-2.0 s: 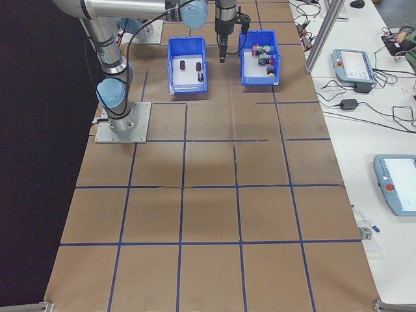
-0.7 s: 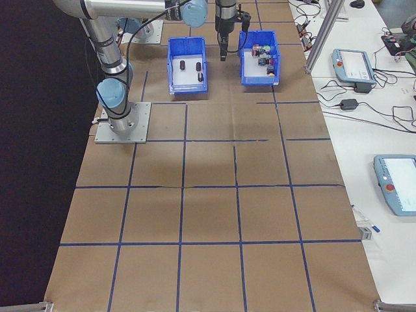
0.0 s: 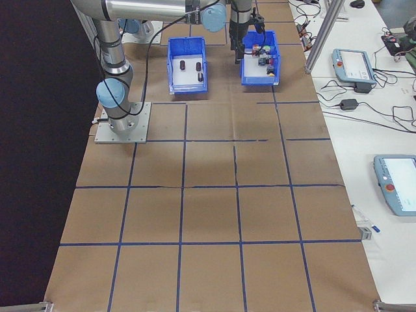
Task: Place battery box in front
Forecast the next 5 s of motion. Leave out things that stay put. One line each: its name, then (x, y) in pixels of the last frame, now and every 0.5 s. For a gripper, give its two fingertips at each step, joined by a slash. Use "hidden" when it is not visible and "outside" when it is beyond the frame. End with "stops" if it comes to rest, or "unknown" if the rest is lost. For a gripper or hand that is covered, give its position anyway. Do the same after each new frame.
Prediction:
blue bin with dark batteries: (187, 66) (187, 66) (187, 66) (187, 66) (187, 66) (187, 66) (187, 66) (188, 63) (191, 56) (194, 48) (215, 38)
blue bin with colored buttons: (259, 58) (259, 58) (259, 58) (259, 58) (259, 58) (259, 58) (259, 58) (262, 59) (268, 60) (273, 63) (269, 80)
right gripper: (238, 64)/(236, 52) (249, 55)/(238, 47) (257, 46)/(239, 41) (254, 37)/(235, 35) (252, 40)/(233, 39) (249, 43)/(235, 42) (247, 46)/(238, 46) (247, 48)/(243, 48) (252, 48)/(249, 48) (257, 50)/(254, 50) (253, 66)/(249, 66)
left gripper: outside outside outside (177, 39)/(160, 37) (176, 44)/(158, 43) (176, 50)/(160, 50) (175, 57)/(163, 56) (176, 57)/(166, 57) (178, 47)/(172, 47) (182, 37)/(178, 37) (201, 27)/(198, 27)

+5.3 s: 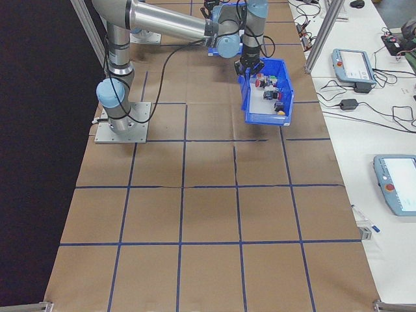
blue bin with dark batteries: (228, 31) (241, 39) (254, 48) (262, 54) (262, 55) (262, 57) stops
blue bin with colored buttons: (266, 92) (252, 96) (238, 100) (227, 102) (219, 101) (212, 100) (207, 96) (205, 90) (202, 83) (200, 76) (199, 71)
right gripper: (250, 77)/(246, 77) (235, 82)/(231, 82) (220, 86)/(216, 86) (208, 88)/(204, 88) (200, 87)/(197, 87) (193, 86)/(189, 86) (189, 82)/(185, 82) (186, 76)/(182, 76) (185, 70)/(181, 70) (184, 63)/(180, 63) (183, 59)/(179, 59)
left gripper: (214, 20)/(211, 20) (227, 29)/(223, 29) (239, 38)/(235, 38) (246, 43)/(242, 43) (246, 45)/(242, 45) (246, 46)/(242, 46) (248, 47)/(241, 48) (251, 49)/(238, 49) (249, 40)/(236, 39) (241, 22)/(234, 18) (235, 7)/(233, 1)

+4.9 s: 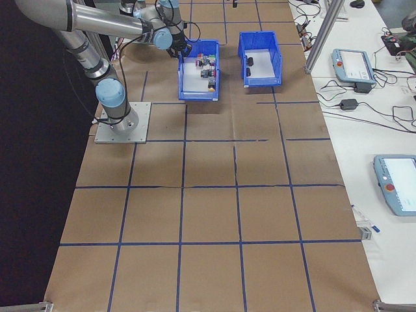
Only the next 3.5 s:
right gripper: (183, 58)/(179, 58) (184, 59)/(178, 60) (186, 60)/(176, 61) (190, 54)/(173, 56) (199, 56)/(184, 54) (208, 60)/(197, 54) (217, 63)/(211, 53) (222, 61)/(220, 50)

